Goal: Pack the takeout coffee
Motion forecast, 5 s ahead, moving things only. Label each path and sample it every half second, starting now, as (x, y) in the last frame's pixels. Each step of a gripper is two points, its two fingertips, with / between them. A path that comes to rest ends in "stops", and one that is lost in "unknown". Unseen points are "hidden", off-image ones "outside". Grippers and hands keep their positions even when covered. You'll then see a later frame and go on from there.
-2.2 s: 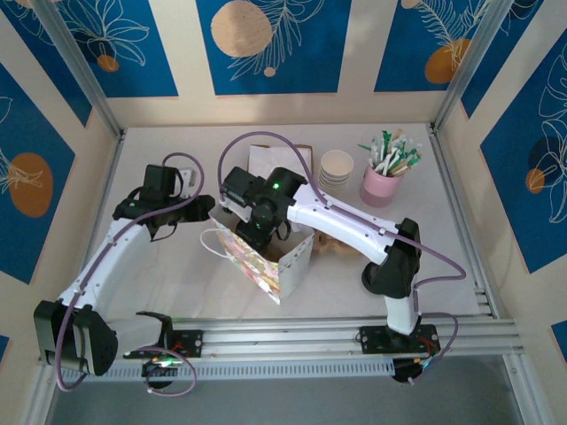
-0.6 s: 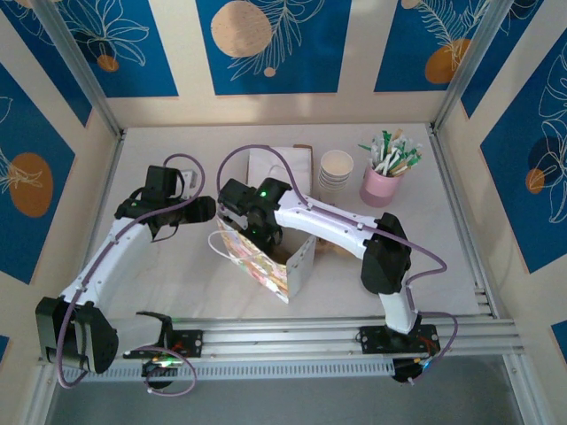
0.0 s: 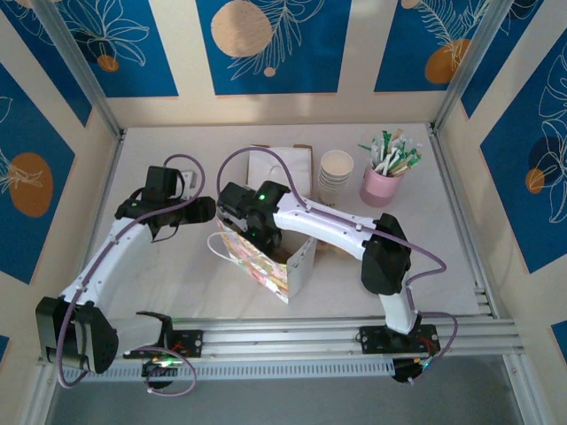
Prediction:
robot's right gripper: (252, 252)/(265, 236) (251, 252)/(264, 236) (252, 252)/(265, 236) (252, 253)/(266, 238) (253, 254)/(267, 238) (253, 255)/(267, 240) (250, 253)/(268, 234) (247, 251)/(270, 227) (246, 245)/(270, 220) (245, 230)/(272, 204) (251, 221)/(275, 200)

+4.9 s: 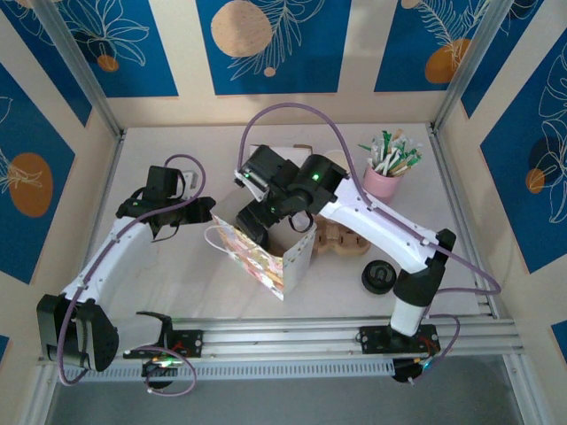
robot's left gripper: (194, 211)/(213, 209) (194, 211)/(213, 209) (194, 211)/(213, 209) (192, 210)/(211, 208) (184, 206)/(205, 204) stops
robot's right gripper: (249, 224)/(274, 201) (263, 216)/(281, 200) (279, 212)/(298, 196) (308, 182)/(331, 171) (369, 150)/(393, 151) (407, 146)/(422, 152) (373, 162)/(384, 165) (378, 166)/(388, 170) (378, 163)/(386, 167) stops

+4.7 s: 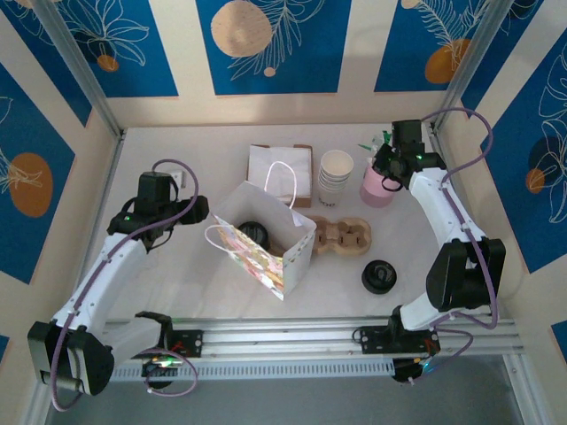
white wrapped straw: hidden hidden hidden (389, 161) (364, 149) (320, 163) (275, 209) (272, 231) hidden hidden hidden
robot's right gripper: (382, 162)/(387, 165) (381, 161)/(384, 163) (384, 159)/(387, 160) (399, 153)/(400, 153) (407, 144)/(408, 145) (354, 153)/(355, 152) (286, 214)/(286, 212) (280, 228)/(280, 227) (279, 231)/(281, 224) (279, 217)/(282, 210) (326, 148)/(333, 145)

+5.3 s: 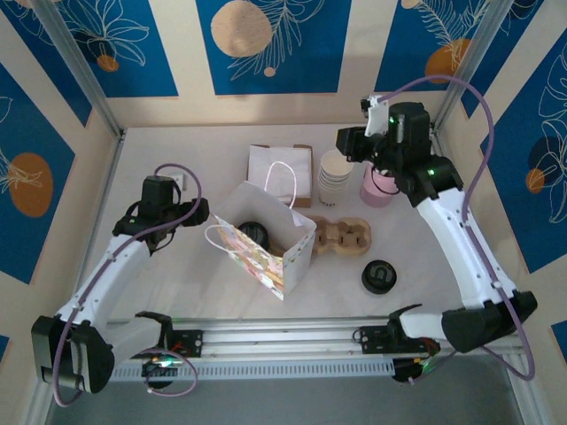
floral paper bag: (264, 240) (264, 240) (264, 240) (263, 239) (263, 239) (257, 233) (252, 233) (247, 232) (241, 231) (236, 230) (235, 230)
coffee cup with black lid: (253, 239) (253, 239) (253, 239) (253, 239) (253, 239) (245, 234) (239, 234) (235, 236) (229, 237) (224, 239) (222, 239)
robot's left gripper: (180, 208)/(203, 206) (169, 169)/(192, 170) (206, 185)/(227, 193) (223, 192)/(241, 202) (218, 188)/(226, 192) (215, 188)/(217, 189) (207, 192)/(207, 193) (200, 196)/(201, 196) (196, 198)/(196, 198) (187, 203)/(187, 203) (185, 204)/(186, 204)
robot's right gripper: (337, 134)/(343, 134) (330, 152)/(336, 151) (325, 160)/(331, 160) (325, 163)/(330, 162) (320, 167)/(326, 166) (312, 173)/(317, 171) (299, 162)/(305, 162) (286, 156)/(294, 156) (277, 156)/(288, 157) (273, 159)/(291, 161) (272, 168)/(293, 169)

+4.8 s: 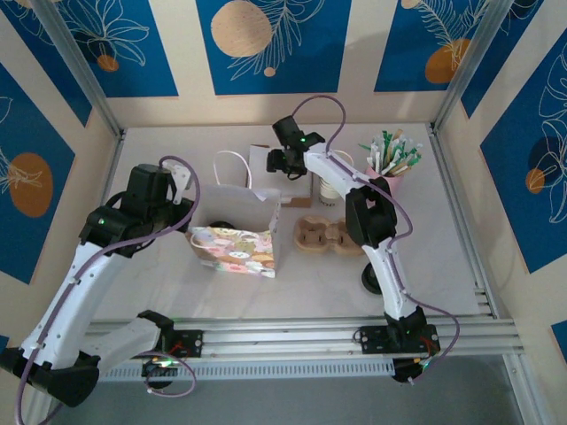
white paper napkin: (280, 172) (280, 172) (281, 169) (282, 131) (279, 121) (250, 149) (222, 176) (217, 183) (218, 186) (220, 190) (237, 206)
robot's left gripper: (185, 204)/(186, 204) (186, 204)/(186, 204) (186, 204)/(186, 204) (189, 205)/(189, 205) (192, 205)/(192, 205) (183, 200)/(204, 206) (147, 200)/(177, 204) (146, 209)/(175, 211) (141, 212)/(171, 213) (142, 212)/(172, 213) (146, 212)/(174, 213)
robot's right gripper: (273, 167)/(293, 168) (275, 173)/(291, 173) (282, 171)/(285, 171) (282, 135)/(283, 135) (286, 114)/(287, 114) (255, 146)/(255, 145) (228, 175)/(228, 174) (230, 189)/(230, 188) (235, 194)/(235, 192) (229, 193)/(232, 182) (230, 194)/(236, 178)

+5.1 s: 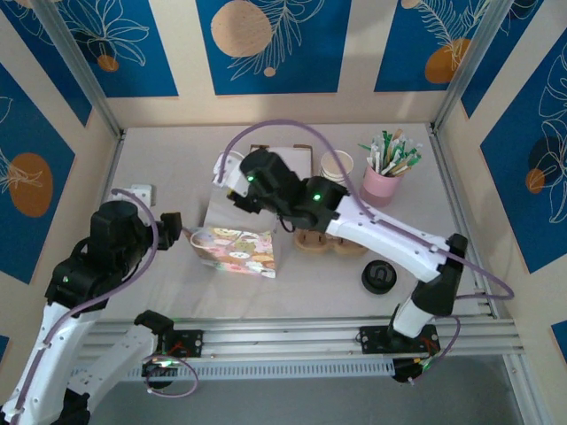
floral paper bag: (234, 230) (235, 230) (234, 230) (233, 230) (234, 230) (237, 226) (243, 221) stops
white paper napkin: (240, 209) (239, 214) (239, 214) (239, 214) (240, 214) (245, 209) (252, 203) stops
robot's left gripper: (148, 212)/(175, 213) (146, 198)/(181, 200) (116, 198)/(157, 187) (110, 216)/(148, 198) (106, 227)/(138, 206) (131, 229)/(162, 215) (151, 212)/(182, 206) (161, 213)/(192, 211) (164, 202)/(195, 201) stops
robot's right gripper: (234, 186)/(242, 170) (317, 162)/(340, 149) (380, 177)/(414, 180) (380, 196)/(411, 203) (371, 200)/(403, 203) (366, 203)/(397, 204) (360, 200)/(390, 199) (356, 199)/(386, 197) (362, 198)/(392, 198) stops

